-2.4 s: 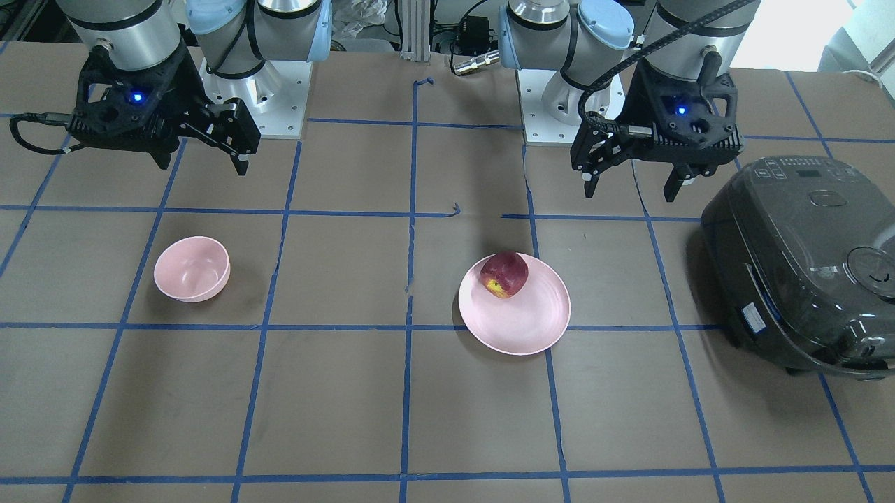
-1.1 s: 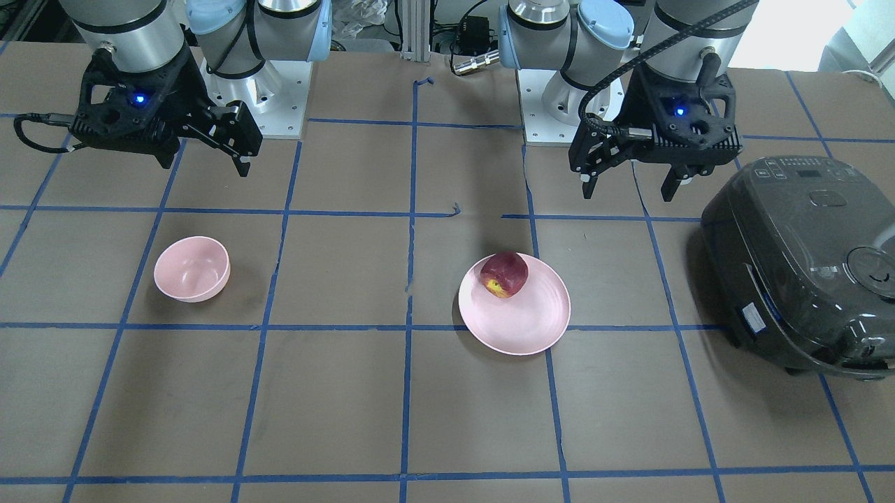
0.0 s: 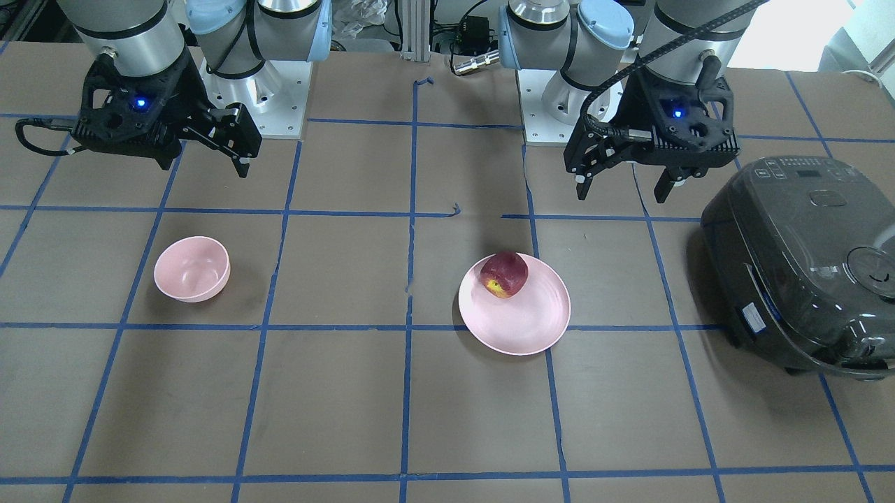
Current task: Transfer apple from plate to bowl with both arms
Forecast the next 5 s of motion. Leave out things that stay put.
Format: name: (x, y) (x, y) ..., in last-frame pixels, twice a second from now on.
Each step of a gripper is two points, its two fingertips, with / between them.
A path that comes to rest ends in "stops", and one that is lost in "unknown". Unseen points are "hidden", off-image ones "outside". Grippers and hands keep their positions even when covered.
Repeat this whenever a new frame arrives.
small pink bowl: (192, 268) (192, 268) (192, 268) (192, 268) (192, 268) (192, 268) (192, 268) (192, 268) (227, 266) (276, 263) (324, 260)
robot's left gripper: (654, 198)/(583, 196) (654, 198)/(583, 196) (653, 202)/(583, 200) (649, 205)/(580, 204) (631, 211)/(570, 223) (571, 253)/(535, 279) (549, 252)/(529, 287) (538, 259)/(520, 296) (522, 269)/(503, 305) (514, 261)/(493, 296) (510, 264)/(490, 294)
robot's right gripper: (242, 171)/(173, 165) (242, 172)/(173, 166) (242, 174)/(172, 167) (241, 177)/(171, 169) (182, 202)/(113, 194) (161, 239)/(104, 234) (182, 265)/(133, 261) (188, 274)/(151, 270) (176, 270)/(170, 269) (194, 267)/(191, 267) (288, 263)/(285, 264)

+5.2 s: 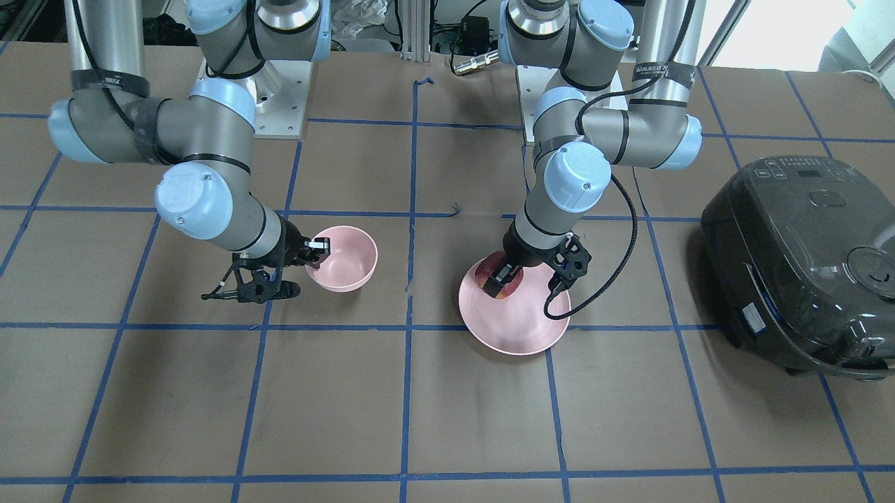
red apple: (499, 275) (479, 267) (459, 258) (439, 249) (411, 253) (382, 258) (356, 263) stops
robot's left gripper: (511, 268)/(491, 292) (530, 276)/(500, 292) (520, 269)/(480, 274) (463, 254)/(418, 252) (410, 253)/(367, 253) (384, 261)/(343, 263) (376, 264)/(336, 267) (372, 263)/(333, 266) (373, 263)/(333, 266) (381, 259)/(333, 262) (422, 258)/(369, 263)
robot's right gripper: (314, 262)/(311, 262) (334, 263)/(331, 264) (340, 266)/(308, 270) (284, 259)/(227, 261) (248, 221)/(185, 220) (245, 215)/(182, 211) (237, 208)/(172, 203) (237, 201)/(171, 197) (236, 193)/(169, 189) (246, 188)/(178, 185) (244, 187)/(176, 184)

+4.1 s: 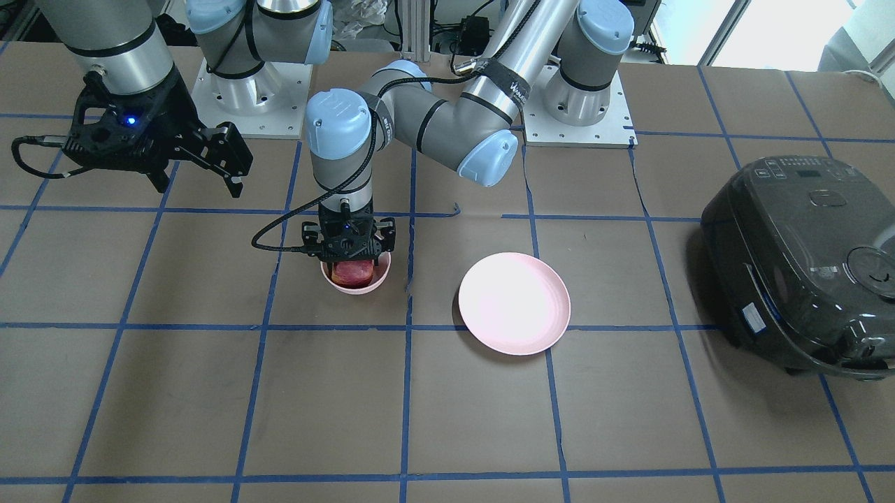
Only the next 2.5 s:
robot's left gripper: (374, 263)/(333, 266) (381, 258)/(333, 261) (431, 258)/(377, 263) (538, 246)/(478, 250) (658, 221)/(591, 227) (665, 200)/(596, 205)

